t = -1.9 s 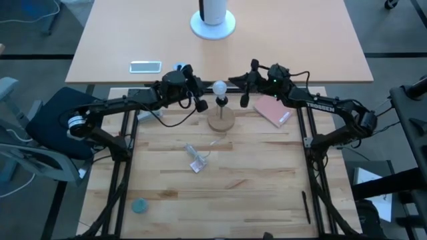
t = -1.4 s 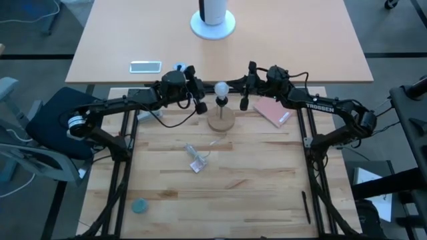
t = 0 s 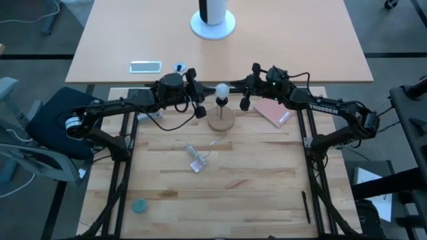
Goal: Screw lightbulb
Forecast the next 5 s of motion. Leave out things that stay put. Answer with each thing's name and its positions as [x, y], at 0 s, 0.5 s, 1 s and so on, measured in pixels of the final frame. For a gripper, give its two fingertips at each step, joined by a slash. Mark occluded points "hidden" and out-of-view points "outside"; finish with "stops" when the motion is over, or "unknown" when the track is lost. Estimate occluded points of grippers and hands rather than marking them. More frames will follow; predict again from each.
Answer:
robot's right gripper: [230, 83]/[230, 83] [229, 86]/[229, 86] [228, 88]/[229, 88] [228, 89]/[228, 89] [229, 91]/[229, 91] [229, 87]/[229, 87] [229, 90]/[229, 89] [229, 92]/[229, 92] [232, 89]/[232, 89] [229, 88]/[229, 88] [230, 91]/[230, 91]

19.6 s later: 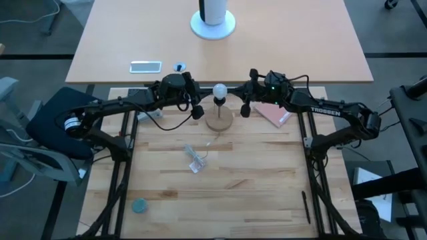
bundled white power cord with tag: [197, 157] [197, 157] [195, 158] [193, 158] [192, 158] [189, 158] [188, 158] [187, 158] [187, 158] [187, 158] [179, 156]
robot's right gripper: [229, 90]/[229, 90] [227, 89]/[227, 89] [226, 93]/[226, 93] [228, 90]/[228, 90] [226, 92]/[226, 92] [224, 98]/[224, 98] [228, 91]/[228, 91] [227, 93]/[227, 93] [229, 92]/[229, 92] [226, 93]/[226, 93] [226, 97]/[226, 97]

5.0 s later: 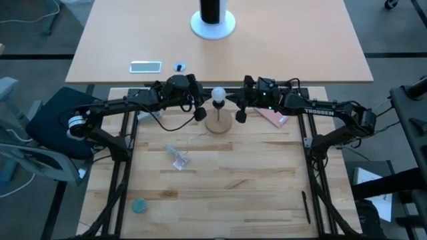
robot's left gripper: [212, 96]/[212, 96] [211, 107]/[211, 107] [213, 107]/[214, 110] [222, 110]/[222, 114] [221, 111]/[221, 112] [214, 109]/[216, 118] [205, 97]/[206, 101] [209, 95]/[209, 95] [210, 95]/[211, 95] stops
robot's right gripper: [226, 97]/[226, 97] [227, 97]/[227, 97] [225, 98]/[225, 96] [224, 100]/[226, 93] [224, 101]/[225, 94] [228, 99]/[230, 93] [228, 91]/[229, 89] [226, 92]/[226, 92] [225, 94]/[225, 94] stops

